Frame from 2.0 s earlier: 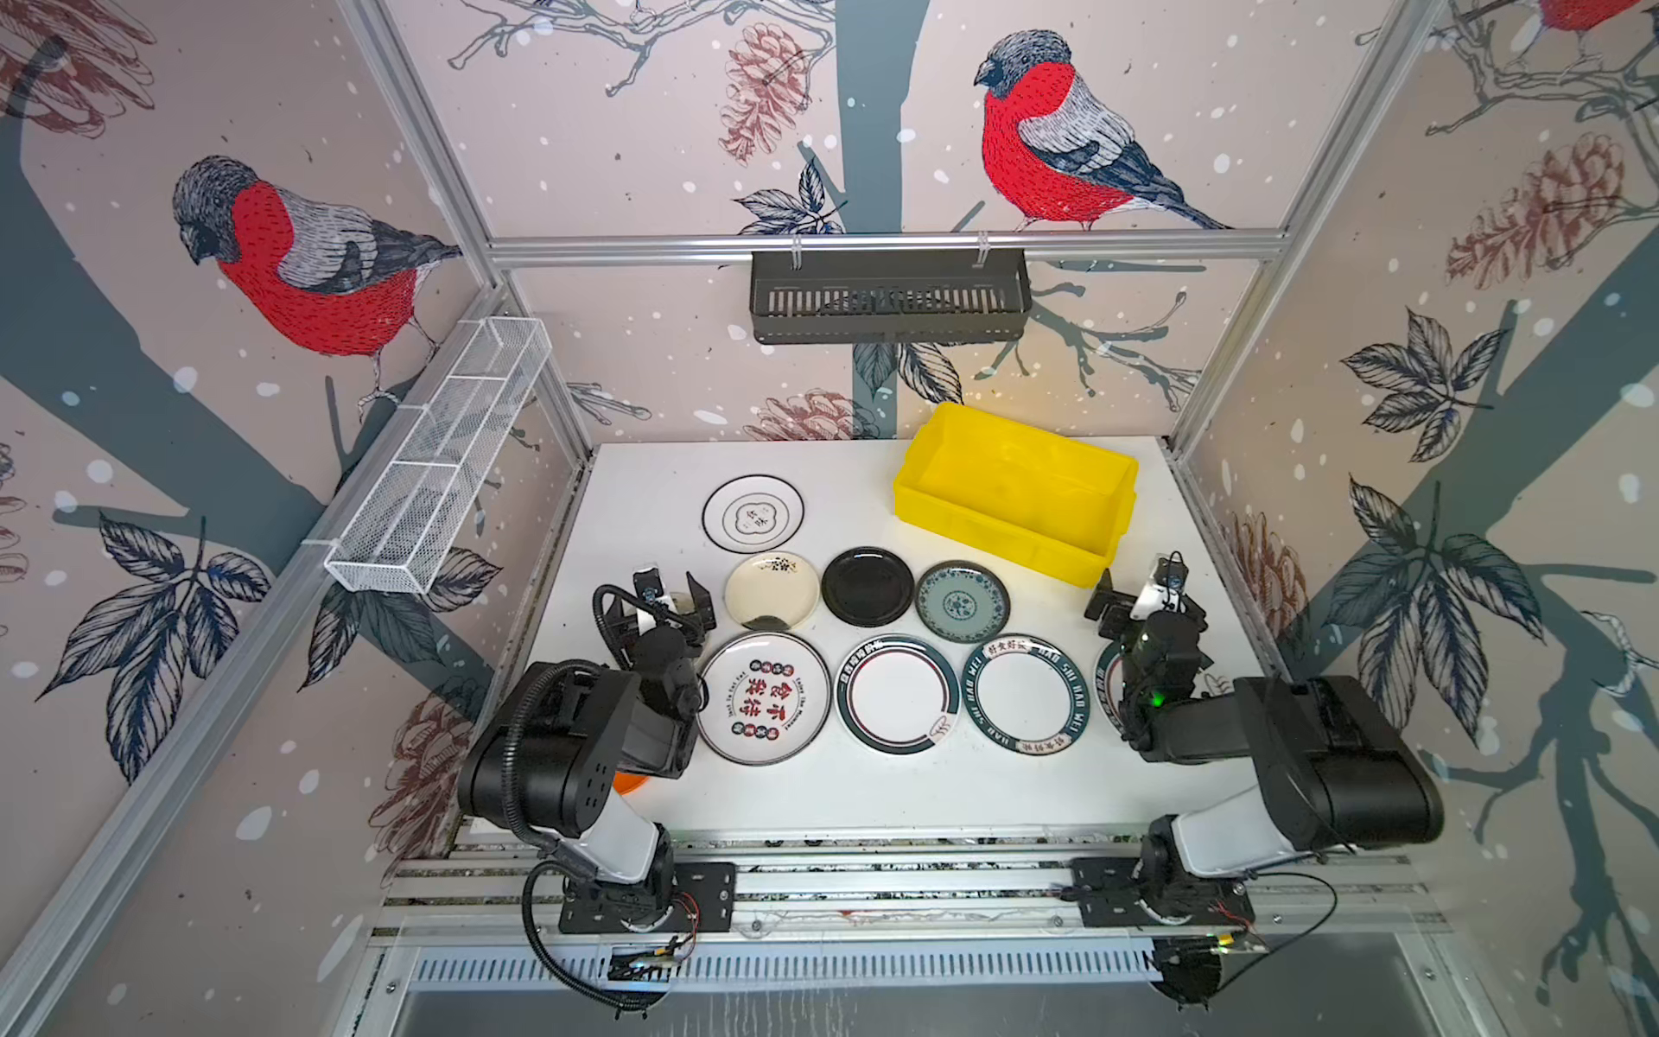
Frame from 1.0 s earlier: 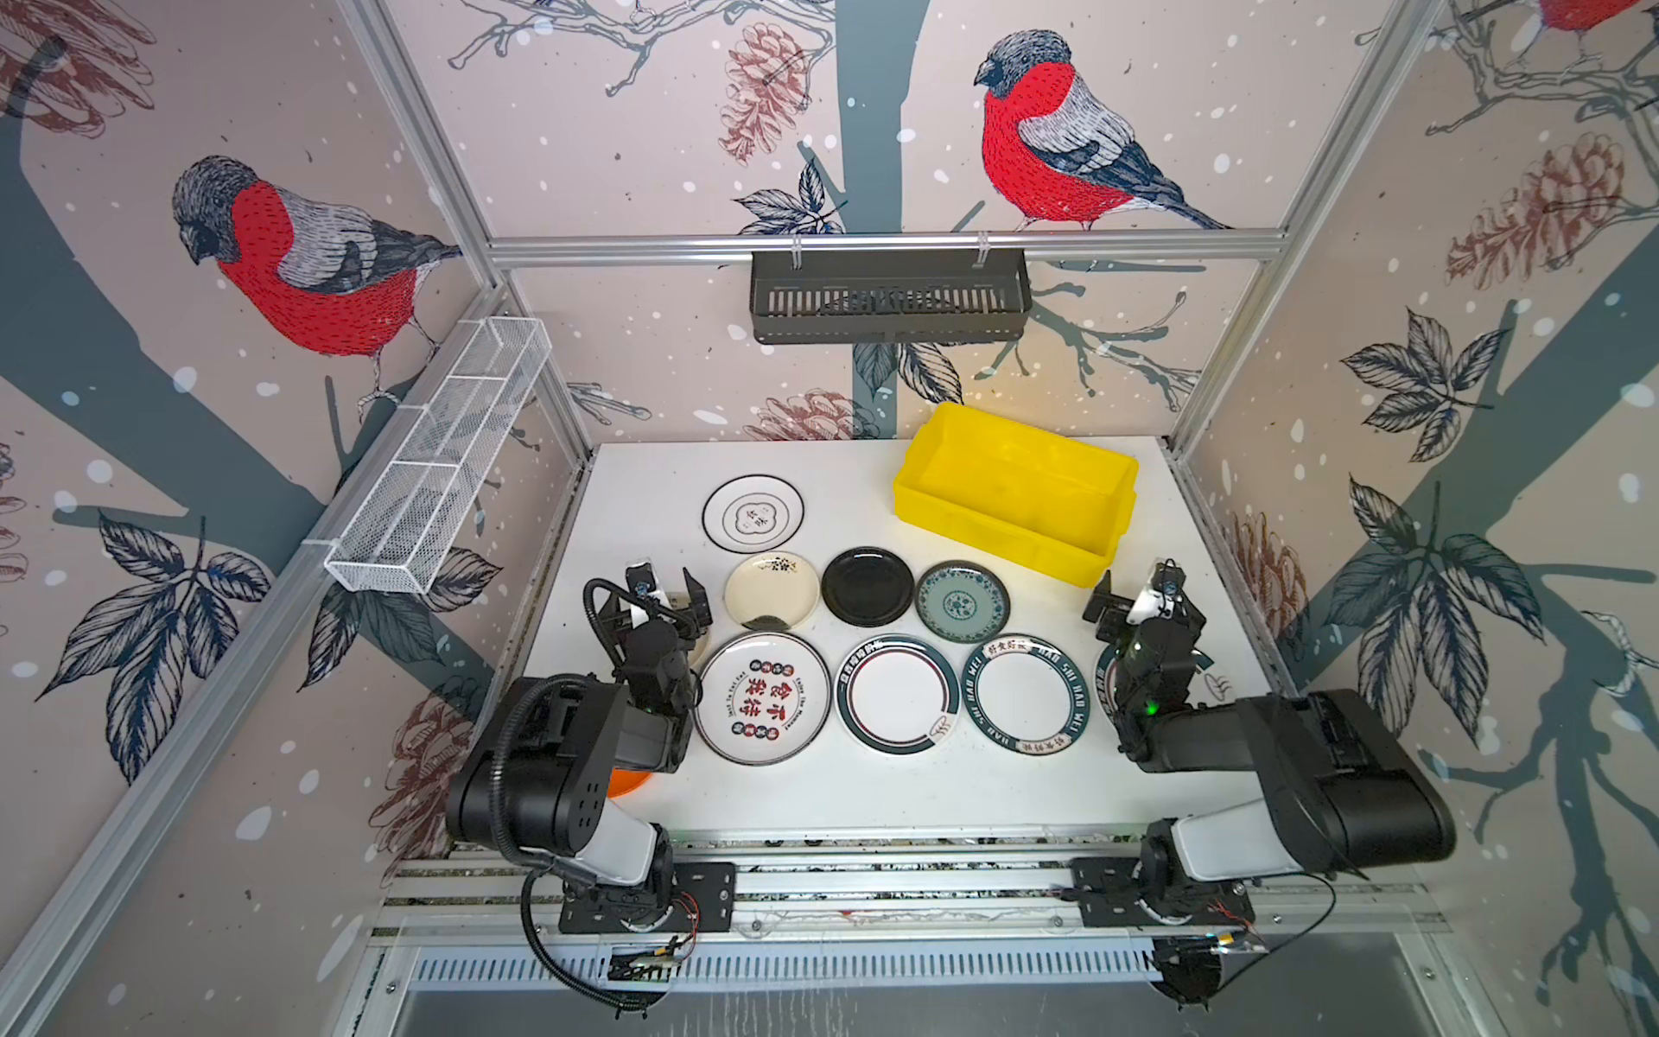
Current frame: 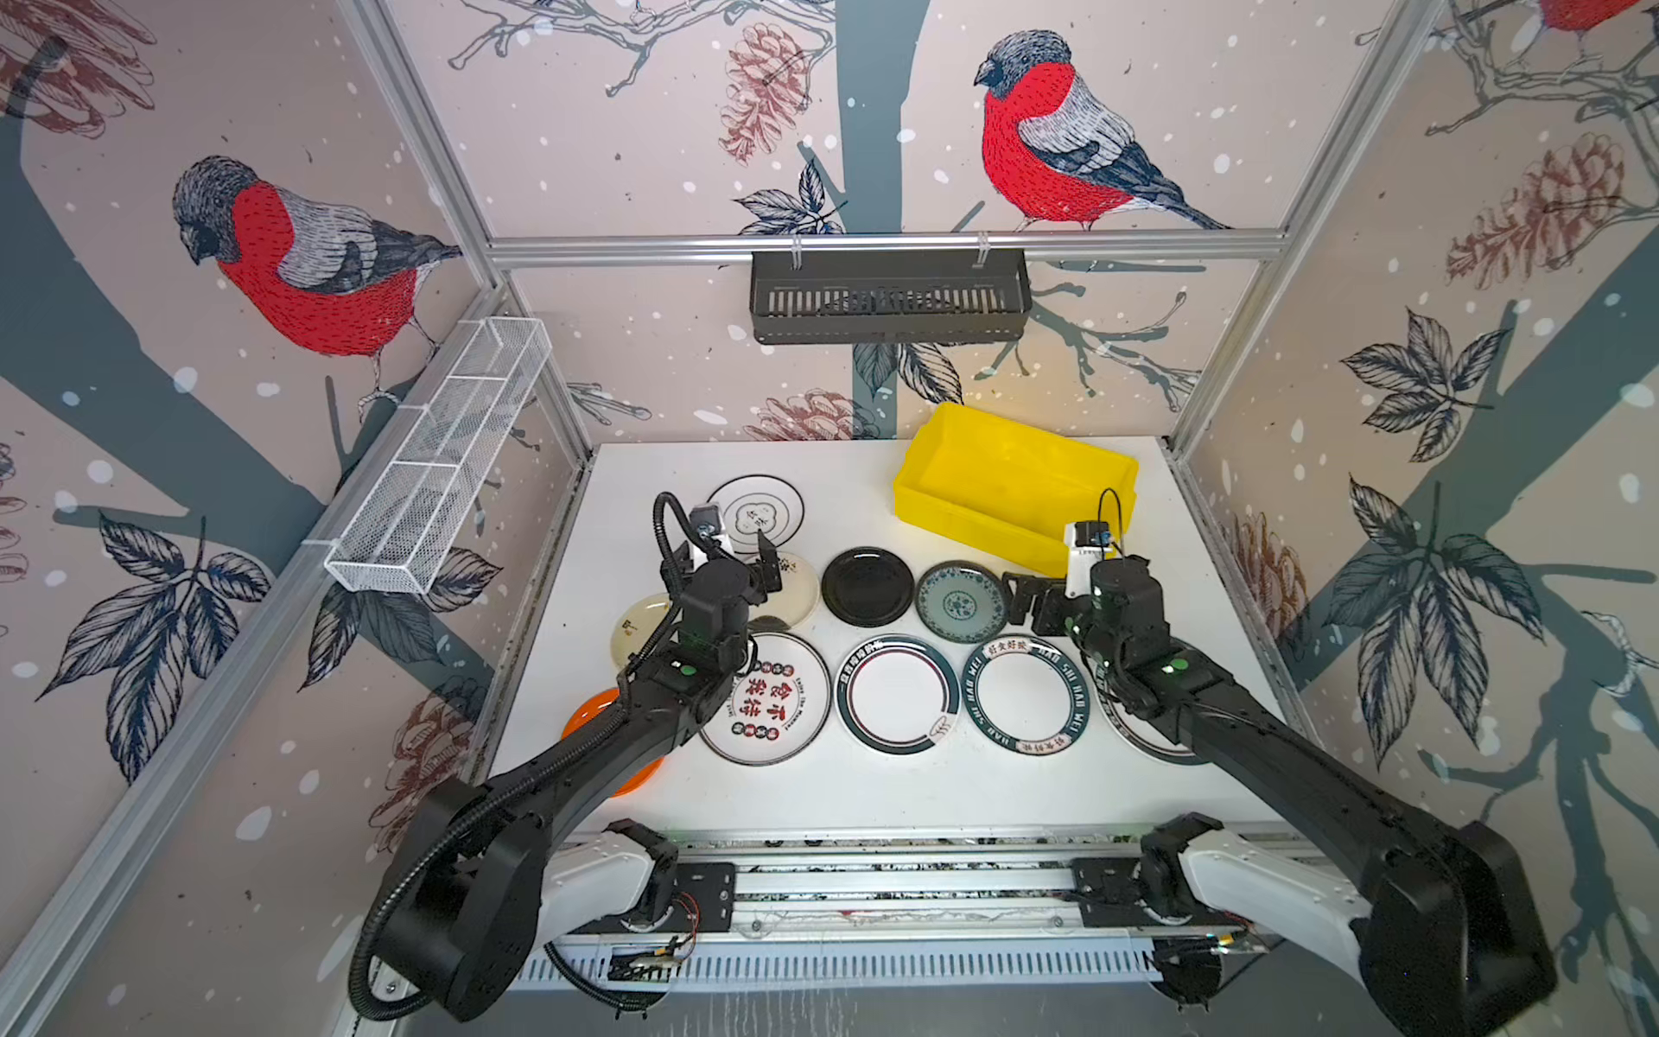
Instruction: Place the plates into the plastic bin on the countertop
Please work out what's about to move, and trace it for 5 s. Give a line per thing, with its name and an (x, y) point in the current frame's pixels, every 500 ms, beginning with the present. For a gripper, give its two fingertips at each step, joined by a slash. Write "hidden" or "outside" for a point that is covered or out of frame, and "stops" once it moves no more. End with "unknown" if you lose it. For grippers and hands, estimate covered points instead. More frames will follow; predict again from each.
robot's left gripper: (689, 543)/(758, 533) (762, 582)/(826, 589) (792, 640)/(841, 646) (809, 653)/(856, 656) (801, 640)/(854, 644) (788, 630)/(847, 639) (778, 630)/(838, 638) (776, 628)/(835, 636) (774, 631)/(834, 639) (768, 632)/(829, 640) (761, 633)/(822, 641)
robot's right gripper: (1006, 577)/(1066, 579) (995, 621)/(1049, 627) (953, 682)/(1000, 677) (936, 713)/(977, 710) (927, 710)/(965, 715) (933, 725)/(968, 737) (929, 723)/(953, 732) (935, 722)/(959, 732) (934, 725)/(957, 735) (933, 717)/(951, 726) (931, 712)/(939, 716)

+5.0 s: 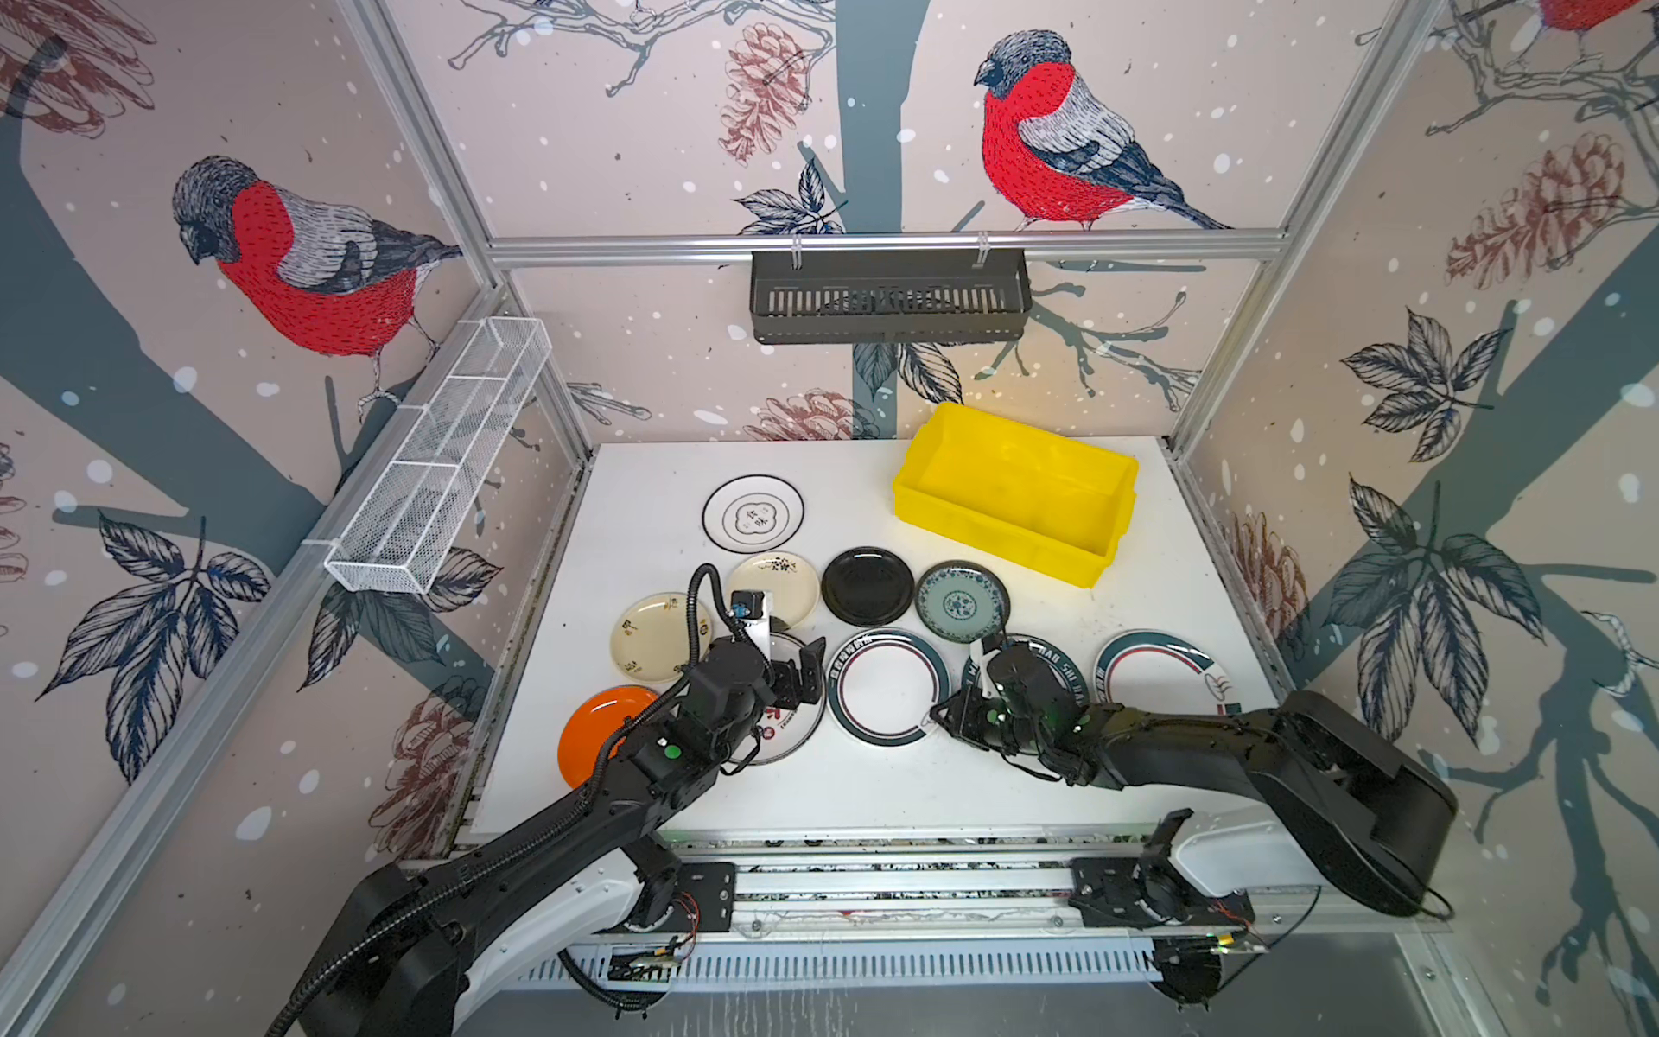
white plate with green and red rim: (887, 687) (881, 684) (897, 669) (913, 654) (923, 621) (963, 538) (993, 451) (983, 458) (970, 467) (969, 480) (967, 482)
robot's left gripper: (761, 633)/(822, 641) (761, 638)/(823, 646) (761, 641)/(823, 649) (761, 637)/(823, 645) (764, 631)/(826, 638) (768, 620)/(830, 627) (771, 609)/(834, 618) (771, 612)/(834, 621) (767, 611)/(831, 618) (765, 614)/(828, 621) (782, 608)/(844, 619)
robot's right gripper: (931, 712)/(939, 716) (934, 701)/(937, 703) (946, 686)/(949, 687) (961, 675)/(964, 677) (971, 646)/(974, 648) (1015, 563)/(1017, 565) (1031, 478)/(1034, 481) (1016, 481)/(1019, 483) (990, 473)/(1003, 483) (996, 453)/(1036, 475) (1047, 541)/(1098, 568)

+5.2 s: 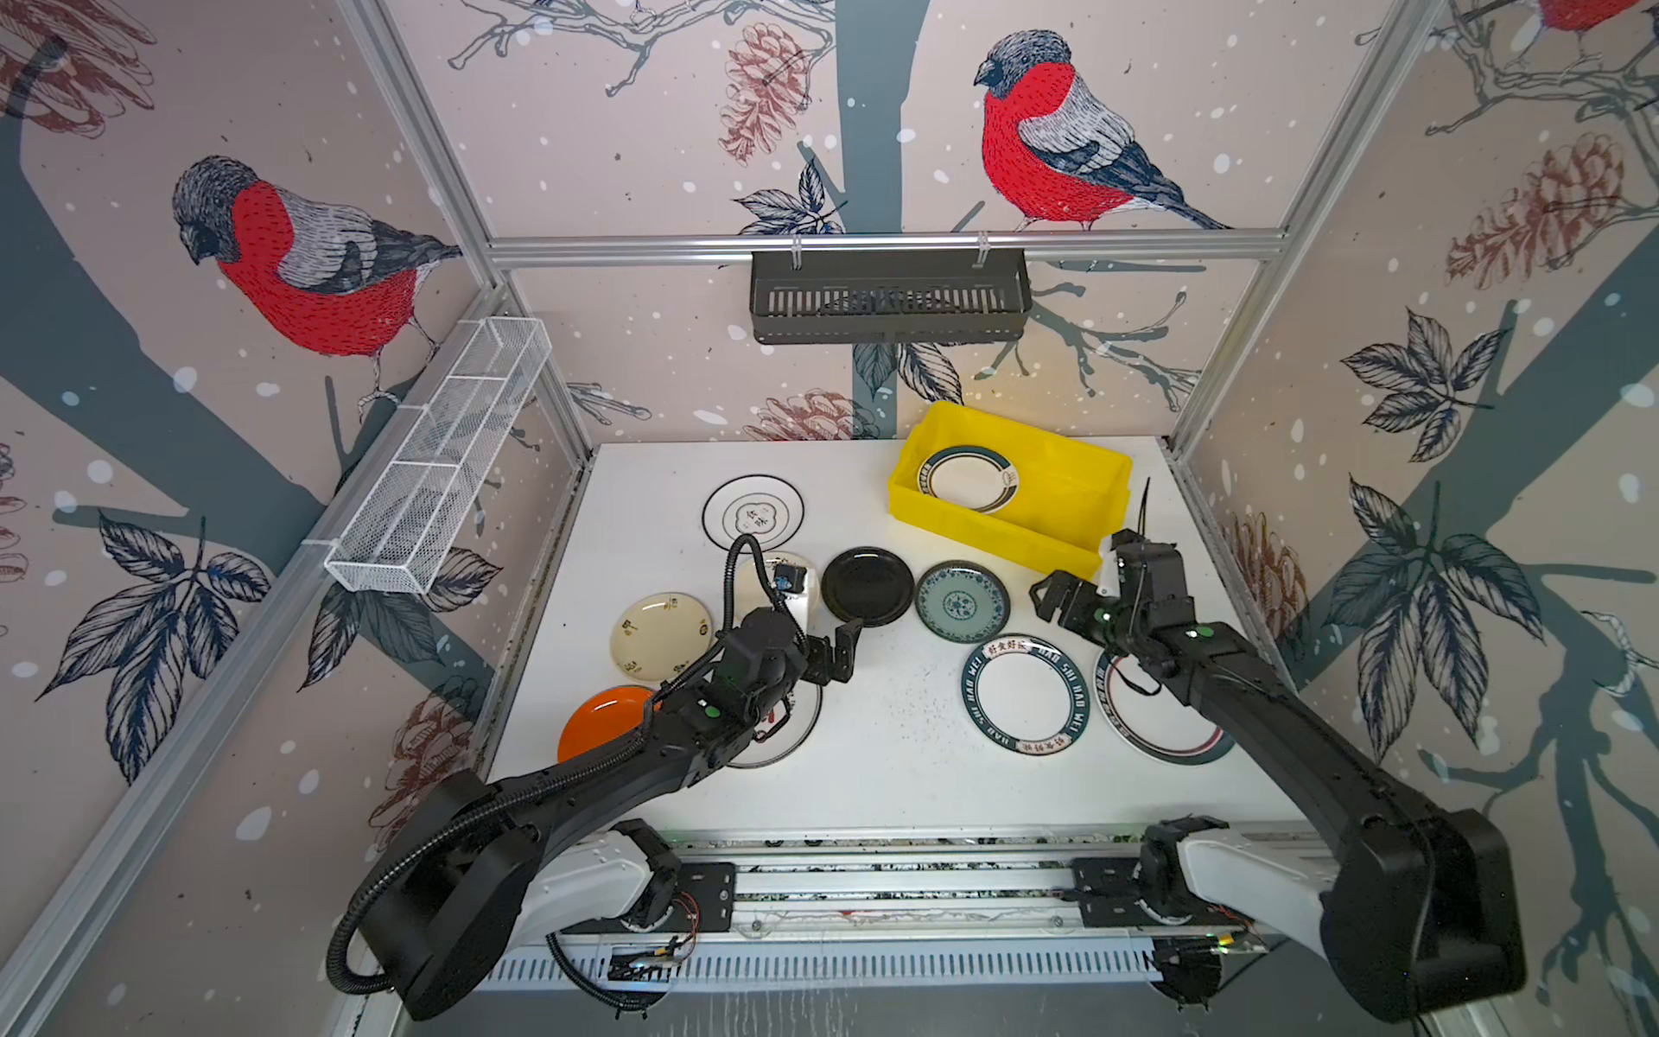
white plate with lettered green rim: (1024, 695) (1024, 695) (1024, 695) (1024, 695) (1024, 695) (1024, 695) (1025, 702) (1024, 704) (1017, 671) (1009, 601) (1000, 509)
robot's left gripper: (800, 609)/(859, 623) (871, 645)/(915, 663) (908, 673)/(942, 685) (932, 681)/(960, 689) (948, 682)/(970, 686) (964, 680)/(978, 683) (974, 675)/(976, 675) (975, 671)/(977, 671) (966, 652)/(968, 653) (959, 586)/(961, 587) (945, 480)/(948, 480)
robot's right gripper: (1034, 590)/(1086, 615) (984, 667)/(1031, 694) (974, 663)/(1013, 693) (971, 661)/(1010, 689) (975, 661)/(1010, 689) (973, 663)/(1007, 691) (968, 661)/(1001, 686) (968, 659)/(1004, 683) (979, 632)/(1011, 652) (1030, 571)/(1061, 592) (1045, 574)/(1076, 597)

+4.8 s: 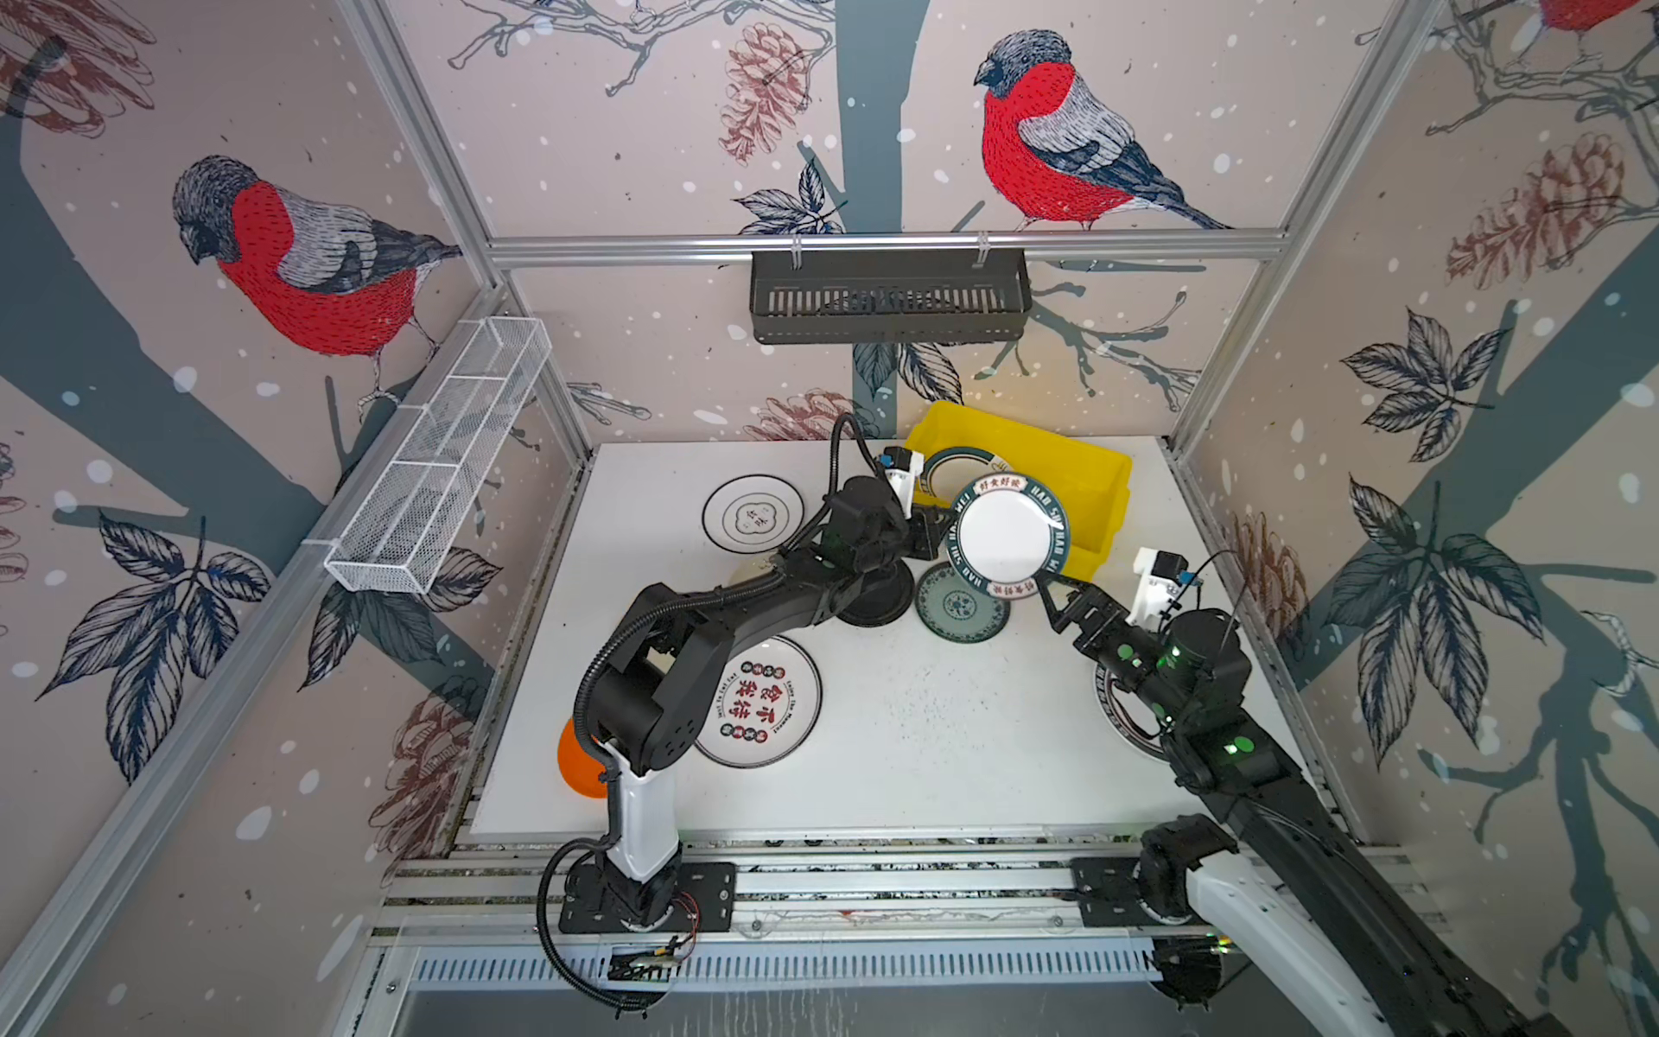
white plate with lettered green rim: (1006, 534) (988, 459) (979, 457) (974, 462) (968, 479) stops
large plate with green and red rim: (1166, 695) (1166, 695) (1166, 695) (1166, 695) (1166, 695) (1166, 695) (1166, 695) (1166, 695) (1166, 695) (1130, 686) (1110, 684)
robot's left gripper: (956, 514)/(958, 514) (936, 448)/(938, 448) (936, 439)/(938, 439) (933, 444)/(938, 444) (932, 447)/(942, 445) (918, 462)/(966, 465) (880, 488)/(935, 500) (834, 538)/(891, 553) (832, 559)/(888, 573) stops
robot's right gripper: (1040, 573)/(1071, 595) (1045, 584)/(1076, 610) (1050, 588)/(1081, 616) (1059, 587)/(1089, 616) (1065, 588)/(1097, 619) (1061, 585)/(1100, 619) (1089, 596)/(1136, 637) (1138, 633)/(1186, 684) (1072, 664)/(1125, 705) (1021, 644)/(1070, 676) (996, 623)/(1039, 654)

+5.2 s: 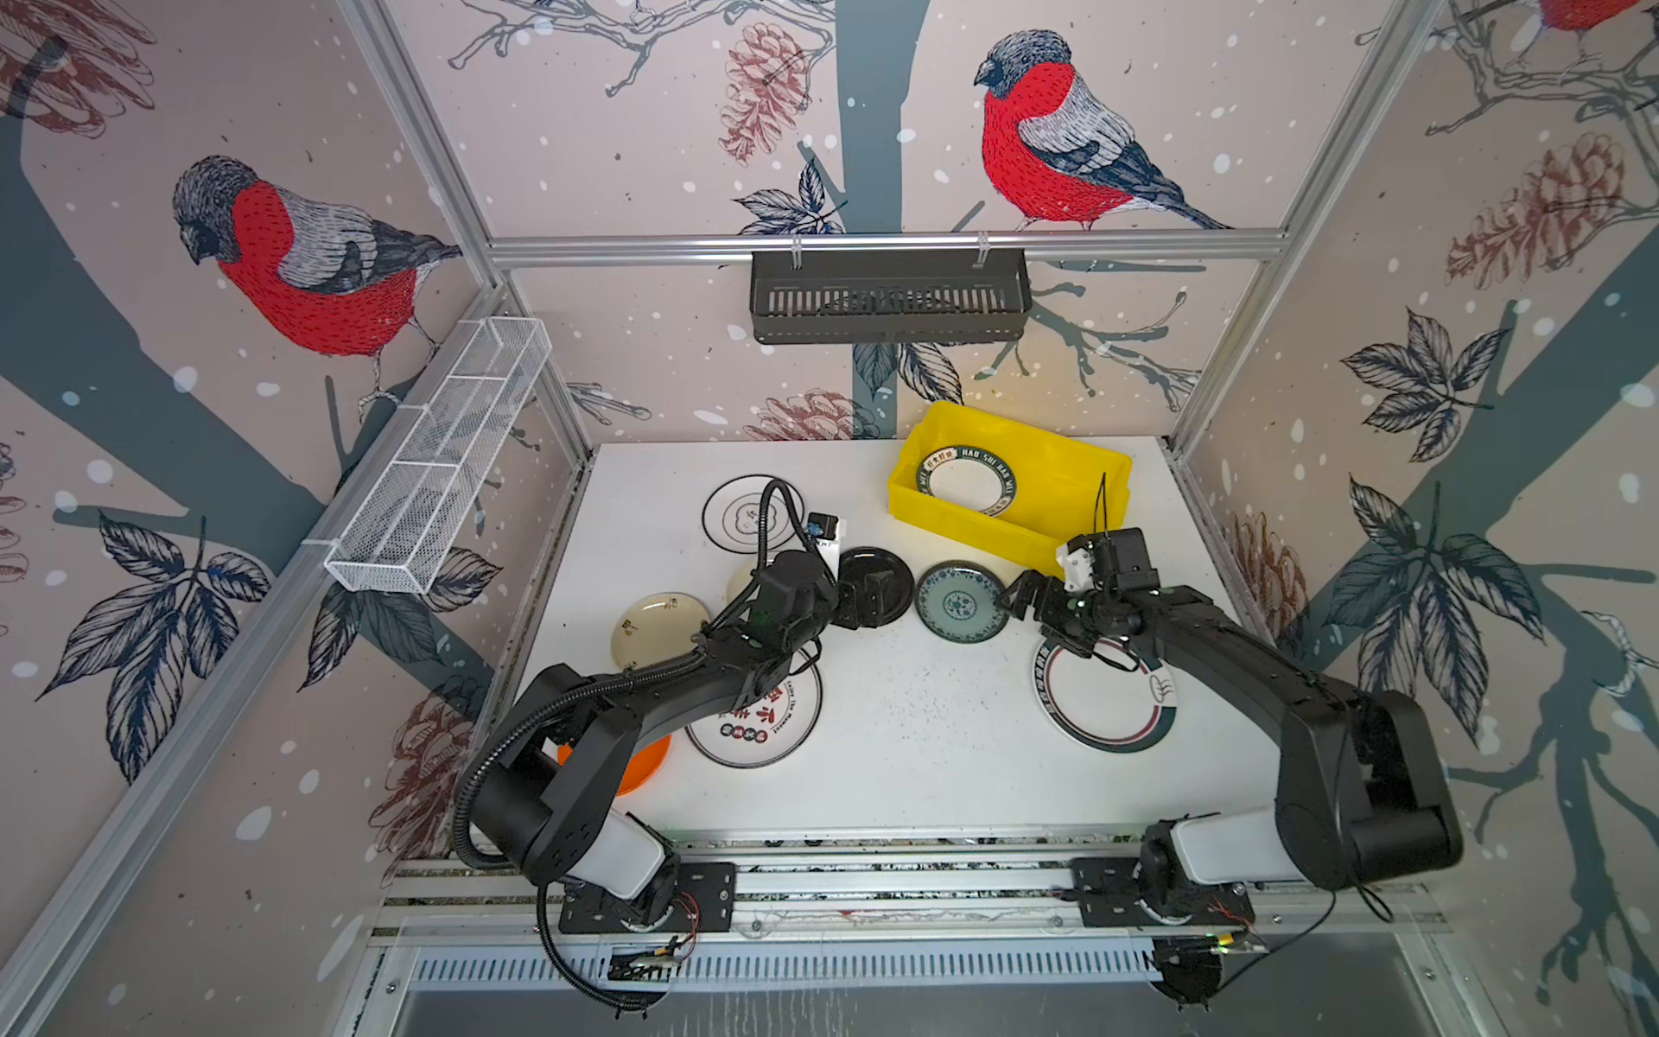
large plate with green and red rim: (1104, 684) (1104, 684) (1104, 684) (1084, 680) (1050, 673) (1025, 669) (1017, 667) (1012, 666) (1033, 644) (1055, 582) (1054, 489)
robot's left gripper: (836, 563)/(891, 576) (888, 594)/(938, 617) (910, 602)/(959, 627) (912, 597)/(960, 623) (912, 598)/(961, 623) (912, 598)/(961, 622) (916, 596)/(965, 621) (907, 604)/(957, 629) (905, 603)/(955, 628) (895, 580)/(949, 606) (891, 575)/(946, 602)
robot's right gripper: (997, 602)/(1041, 630) (1117, 635)/(1177, 678) (1141, 658)/(1199, 705) (1100, 654)/(1146, 698) (1075, 665)/(1106, 695) (1060, 682)/(1081, 702) (1068, 696)/(1076, 704) (1065, 689)/(1068, 692) (1089, 673)/(1092, 676) (1110, 611)/(1113, 614) (1124, 479)/(1127, 481)

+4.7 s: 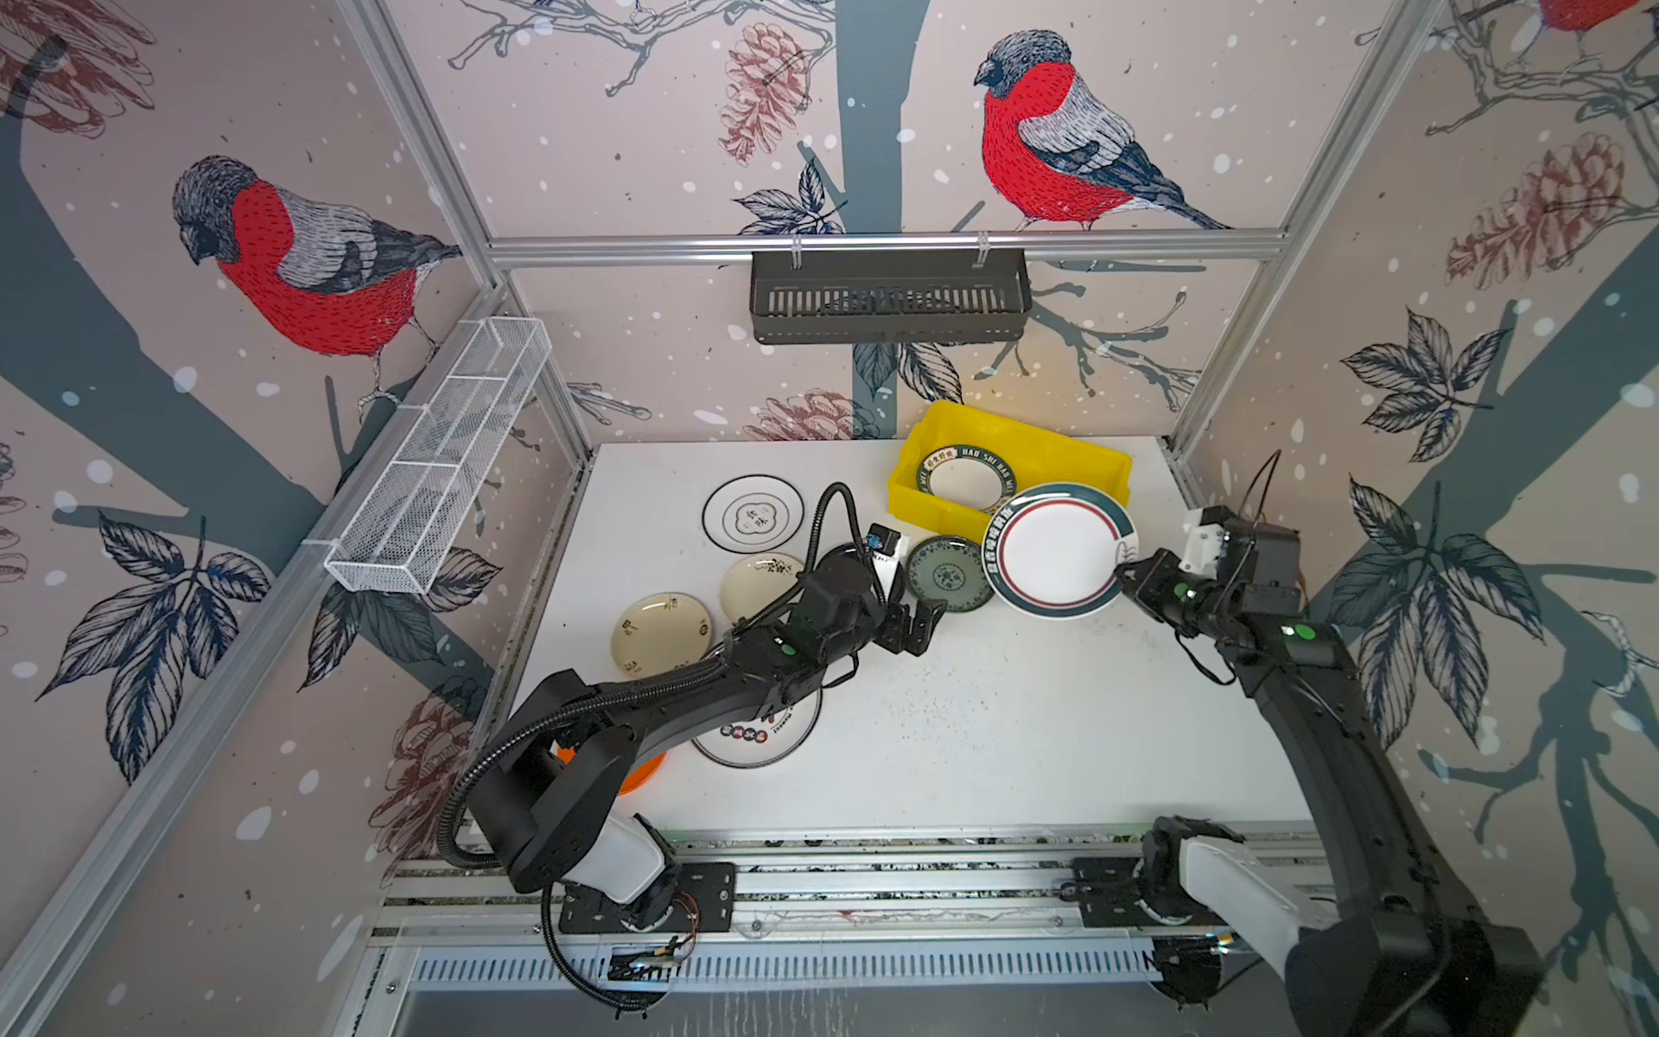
large plate with green and red rim: (1060, 550) (1050, 449) (1024, 451) (998, 454) (976, 459) (968, 472) stops
robot's left gripper: (891, 578)/(946, 604) (884, 579)/(940, 606) (866, 588)/(922, 615) (860, 592)/(917, 618) (853, 593)/(911, 618) (847, 589)/(907, 612) (762, 598)/(825, 596) (733, 641)/(789, 626) (739, 658)/(792, 642) (747, 664)/(797, 648) (754, 672)/(801, 656)
robot's right gripper: (1118, 568)/(1121, 571) (1099, 461)/(1103, 463) (1045, 439)/(1049, 441) (1015, 452)/(1018, 454) (1006, 474)/(1016, 479) (1000, 476)/(1038, 491) (942, 538)/(981, 551) (870, 632)/(896, 638) (837, 667)/(855, 670) (826, 676)/(837, 678) (811, 683)/(822, 684)

